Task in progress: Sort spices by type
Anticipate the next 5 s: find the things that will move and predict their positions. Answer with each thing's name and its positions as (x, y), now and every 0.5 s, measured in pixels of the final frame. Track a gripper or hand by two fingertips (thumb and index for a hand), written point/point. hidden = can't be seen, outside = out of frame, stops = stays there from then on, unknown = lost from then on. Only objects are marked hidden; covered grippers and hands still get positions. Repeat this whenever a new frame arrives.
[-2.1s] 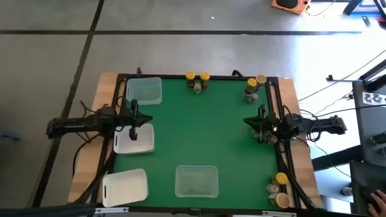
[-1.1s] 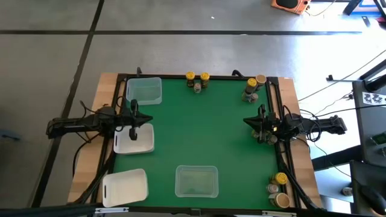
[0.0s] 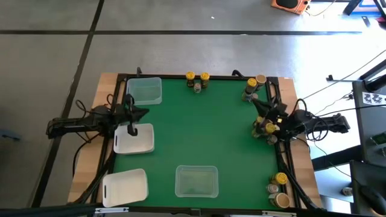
yellow-lidded spice jar: (204, 80) (204, 80) (204, 80) (204, 80) (204, 80) (204, 80) (204, 80) (204, 80) (204, 80) (197, 88) (189, 98)
robot's right gripper: (252, 100)/(253, 99) (245, 86)/(245, 85) (224, 75)/(225, 74) (212, 63)/(212, 63) (207, 68)/(208, 66) (205, 73)/(210, 64) (202, 80)/(207, 70) (202, 81)/(206, 71) (202, 79)/(205, 73) (202, 75)/(205, 68) (187, 99)/(188, 90)

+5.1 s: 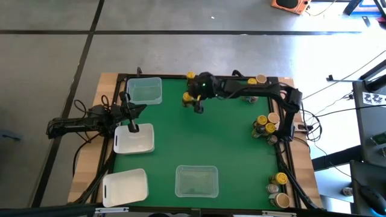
yellow-lidded spice jar: (187, 99) (185, 108) stops
robot's left gripper: (146, 105)/(146, 106) (146, 105)/(147, 106) (145, 104)/(145, 105) (144, 95)/(148, 104) (162, 91)/(167, 100) (177, 90)/(182, 99) (178, 90)/(184, 100) (182, 93)/(188, 107) (184, 97)/(190, 110) (183, 99)/(190, 111) (184, 101)/(188, 108)
robot's right gripper: (186, 102)/(186, 94) (183, 112)/(184, 103) (184, 110)/(184, 99) (205, 103)/(206, 91) (212, 99)/(215, 88) stops

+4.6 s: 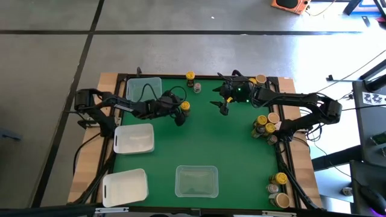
yellow-lidded spice jar: (185, 108) (184, 106) (172, 96) (153, 84) (145, 83) hidden hidden (135, 88) hidden hidden (135, 88)
robot's left gripper: (183, 100)/(189, 110) (184, 101)/(188, 107) (174, 88)/(180, 95) (148, 76)/(156, 81) (136, 79)/(144, 81) (132, 82)/(141, 84) (131, 81)/(141, 83) (135, 77)/(145, 80) (159, 78)/(166, 84) (174, 78)/(180, 85) (186, 73)/(193, 79)

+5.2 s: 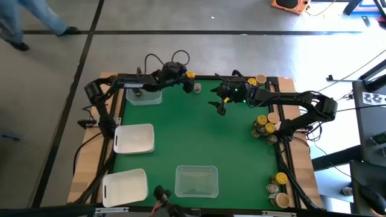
yellow-lidded spice jar: (191, 79) (191, 79) (191, 79) (190, 78) (183, 78) (167, 81) (156, 85) (154, 90) stops
hand on the left: outside (40, 3)/(36, 6) (74, 11)/(70, 15) (104, 10)/(101, 14) (130, 16)/(127, 20) (157, 30)/(154, 34) (190, 34)/(187, 38) (231, 43)/(227, 47) (276, 43)/(272, 46) (309, 16)/(305, 20) (324, 3)/(320, 6)
robot's left gripper: (187, 71)/(193, 77) (186, 69)/(193, 76) (188, 72)/(194, 79) (189, 74)/(193, 78) (185, 70)/(189, 75) (164, 73)/(169, 79) (151, 82)/(157, 87) (151, 86)/(157, 90) (151, 85)/(157, 88) (151, 83)/(159, 88) (152, 79)/(160, 86)

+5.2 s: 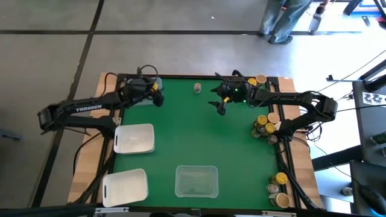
hand on the right: outside outside outside outside outside outside outside outside outside (308, 2)/(311, 5) (293, 13)/(296, 17)
robot's left gripper: (156, 80)/(164, 88) (162, 79)/(170, 87) stops
robot's right gripper: (208, 102)/(211, 91) (226, 78)/(234, 69) (247, 76)/(254, 71) (253, 81)/(254, 81) (253, 84)/(253, 84) (253, 82)/(253, 82) (252, 81)/(252, 81) (253, 81)/(253, 81) (248, 81)/(248, 81) (244, 78)/(244, 78) (244, 75)/(250, 72)

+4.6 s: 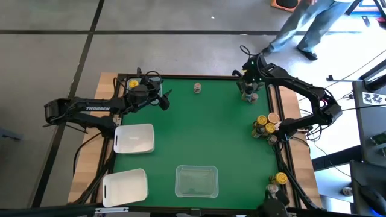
yellow-lidded spice jar: (251, 86) (251, 86) (250, 87) (242, 89) (220, 96) (205, 105) (197, 105) (196, 104) (196, 104) (196, 106) (191, 101)
hand on the left: outside outside outside outside (201, 6)/(199, 9) (183, 29)/(180, 32) (177, 40)/(173, 43) (169, 43)/(165, 47) (159, 54)/(155, 57) (171, 61)/(167, 64) (213, 44)/(209, 48)
hand on the right: (308, 2)/(311, 5) (289, 16)/(292, 20) (270, 31)/(273, 34) (251, 38)/(254, 43) (236, 39)/(237, 47) (238, 48)/(240, 54) (225, 68)/(229, 72) (234, 69)/(237, 73) (222, 48)/(224, 52) (227, 23)/(230, 26) (238, 8)/(240, 11)
robot's left gripper: (164, 81)/(172, 90) (164, 81)/(172, 90) (164, 81)/(172, 90) (164, 81)/(172, 90) (165, 82)/(172, 91) (171, 89)/(176, 99) (176, 92)/(180, 102) (187, 94)/(189, 105) (196, 94)/(198, 105) (200, 99)/(201, 108) (194, 93)/(195, 101)
robot's right gripper: (244, 77)/(245, 77) (244, 78)/(251, 74) (242, 86)/(252, 80) (241, 86)/(247, 82) (219, 98)/(222, 92) (205, 108)/(206, 100) (201, 107)/(203, 97) (206, 107)/(207, 96) (212, 114)/(212, 103) (211, 112)/(212, 102) (211, 104)/(215, 95)

